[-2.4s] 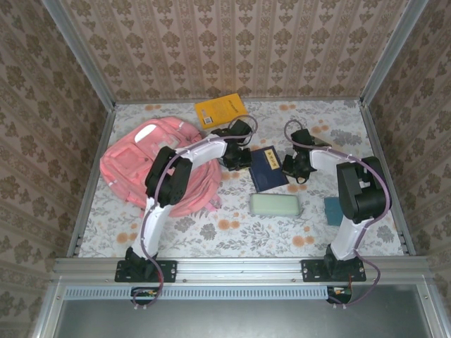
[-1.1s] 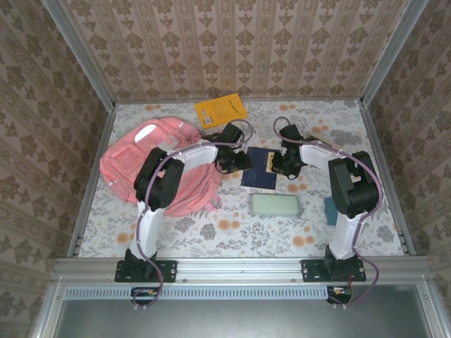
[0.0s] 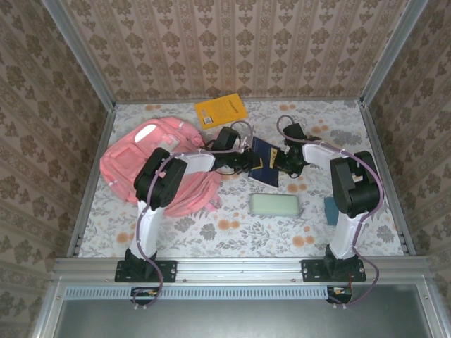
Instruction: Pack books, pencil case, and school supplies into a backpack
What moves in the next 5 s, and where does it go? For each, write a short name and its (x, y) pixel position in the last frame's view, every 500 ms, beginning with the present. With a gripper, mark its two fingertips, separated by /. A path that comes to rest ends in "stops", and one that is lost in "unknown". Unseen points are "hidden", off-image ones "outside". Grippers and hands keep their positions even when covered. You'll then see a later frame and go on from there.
pink backpack: (161, 167) (161, 167) (161, 167) (161, 167) (161, 167) (161, 167) (161, 167) (162, 166) (168, 164) stops
navy blue book: (264, 163) (262, 144) (261, 135) (261, 134) (262, 138) (265, 144) (264, 147) (254, 151) (223, 157) (193, 150) (178, 151)
robot's left gripper: (265, 163)/(266, 163) (262, 147)/(263, 146) (260, 138)/(261, 137) (259, 137)/(260, 137) (247, 141)/(253, 137) (202, 166)/(211, 167) (201, 184)/(207, 186) (201, 177)/(201, 177) (190, 135)/(191, 135) stops
robot's right gripper: (276, 167)/(280, 168) (273, 150)/(282, 158) (269, 131)/(272, 139) (269, 135)/(270, 139) (271, 136)/(272, 137) (275, 143)/(275, 143) (273, 145)/(274, 145) (266, 148)/(267, 149) (232, 155)/(233, 156) (196, 146)/(196, 147) (185, 148)/(186, 148)

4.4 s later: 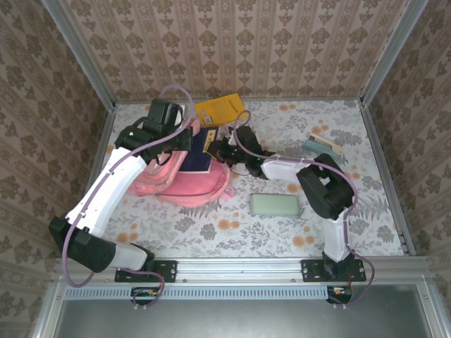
navy blue book: (198, 150) (178, 151) hidden hidden hidden hidden hidden hidden hidden hidden hidden
yellow book: (221, 111) (221, 111) (221, 111) (221, 111) (221, 111) (221, 111) (221, 111) (221, 111) (223, 112) (232, 116) (242, 124)
robot's left gripper: (189, 133)/(189, 133) (191, 134)/(191, 133) (191, 134)/(191, 134) (188, 135)/(189, 135) (188, 135)/(188, 135) (173, 141)/(173, 141) (171, 142)/(171, 142) (172, 143)/(172, 143) (172, 144)/(172, 144) stops
robot's right gripper: (206, 148)/(206, 148) (185, 147)/(185, 148) (184, 145)/(188, 149) (181, 152)/(187, 157) (173, 151)/(178, 155) (199, 151)/(208, 154) (240, 128)/(240, 128) (234, 110)/(234, 110) (235, 102)/(235, 102) (249, 115)/(249, 115) (270, 147)/(270, 147)

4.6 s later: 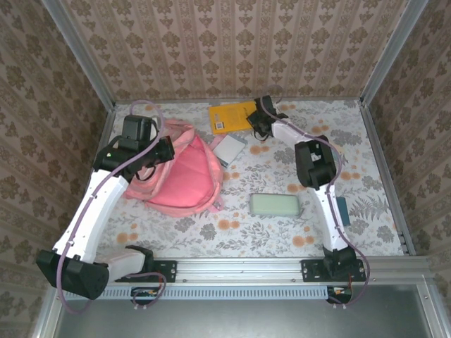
yellow book: (234, 117) (244, 126) (254, 135) (264, 144) (265, 149) (266, 154) (268, 156) (269, 157) (270, 158) (271, 157) (275, 155)
robot's left gripper: (171, 144)/(171, 144) (170, 146)/(170, 146) (172, 146)/(172, 146) (177, 151)/(178, 151) (184, 154)/(187, 154) (224, 150)/(231, 150) (245, 162)/(252, 160) (255, 160)/(262, 158) (252, 161)/(260, 159) (256, 163)/(265, 160) (263, 156)/(270, 152)
robot's right gripper: (254, 120)/(254, 120) (271, 154)/(271, 154) (267, 125)/(267, 125) (280, 145)/(280, 145) (273, 167)/(273, 167) (283, 148)/(293, 151) (280, 157)/(289, 159) (280, 162)/(288, 164) (279, 159)/(288, 162) (280, 161)/(287, 163) (287, 160)/(292, 161)

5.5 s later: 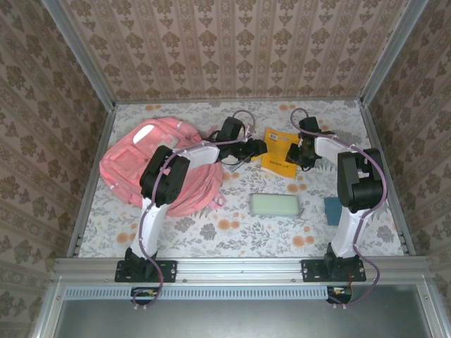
yellow book: (280, 153) (282, 153) (280, 156) (275, 158) (273, 158) (273, 158) (283, 154) (278, 155) (276, 134) (277, 126) (278, 124)
robot's left gripper: (266, 153)/(273, 149) (269, 152)/(275, 149) (267, 155)/(275, 155) (262, 161)/(272, 163) (258, 156)/(269, 156) (260, 157)/(270, 157) (272, 151)/(278, 147) (278, 160)/(281, 159) (277, 144)/(279, 143) (278, 133)/(279, 132) (276, 133)/(279, 130)
robot's right gripper: (289, 160)/(295, 162) (289, 160)/(295, 162) (288, 161)/(294, 163) (284, 163)/(291, 165) (283, 153)/(292, 155) (284, 157)/(291, 159) (292, 156)/(299, 158) (285, 156)/(293, 159) (290, 138)/(301, 145) (284, 123)/(288, 132) (285, 124)/(285, 125)

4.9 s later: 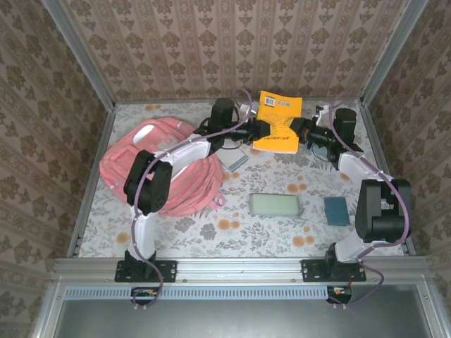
pink backpack: (161, 167) (161, 167) (161, 167) (165, 166) (170, 165) (175, 164) stops
yellow book: (278, 123) (278, 131) (274, 140) (263, 145) (251, 148) (239, 152) (209, 164) (192, 160) hidden hidden hidden
robot's left gripper: (277, 132)/(279, 130) (233, 126)/(240, 123) (201, 177)/(211, 178) (201, 187)/(209, 189) (205, 177)/(205, 177) (200, 140)/(200, 140) (196, 136)/(196, 136) (197, 140)/(197, 140) (197, 142)/(197, 142) (197, 142)/(197, 142) (193, 139)/(193, 139)
robot's right gripper: (285, 124)/(285, 125) (287, 128)/(287, 130) (280, 139)/(282, 140) (280, 139)/(281, 141) (276, 143)/(278, 144) (249, 146)/(250, 147) (213, 160)/(215, 162) (192, 156)/(193, 158) (178, 147)/(184, 154) (189, 157)/(192, 159) (183, 158)/(187, 160)

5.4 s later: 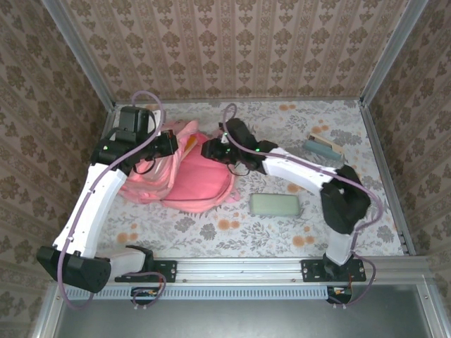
pink backpack: (173, 167) (169, 169) (168, 170) (166, 170) stops
small grey notebook: hidden (229, 151) (229, 151) (245, 157) (261, 163) (261, 163) (261, 163) (261, 163) (259, 162) (262, 160) (264, 158)
robot's left gripper: (176, 138)/(176, 138) (166, 148)/(166, 148) (167, 150)/(167, 150) (172, 153)/(173, 153) (195, 150)/(206, 150) (228, 155)/(237, 154) (243, 161)/(253, 157) (245, 166)/(255, 162) (252, 165)/(259, 161) (261, 159)/(263, 158) (261, 148)/(263, 147)
robot's right gripper: (202, 149)/(209, 151) (240, 147)/(245, 148) (234, 149)/(237, 149) (267, 162)/(270, 163) (266, 152)/(273, 153) (272, 156)/(279, 157) (270, 161)/(278, 162) (268, 161)/(274, 162) (266, 162)/(270, 163) (268, 159)/(272, 161) (273, 151)/(281, 157)

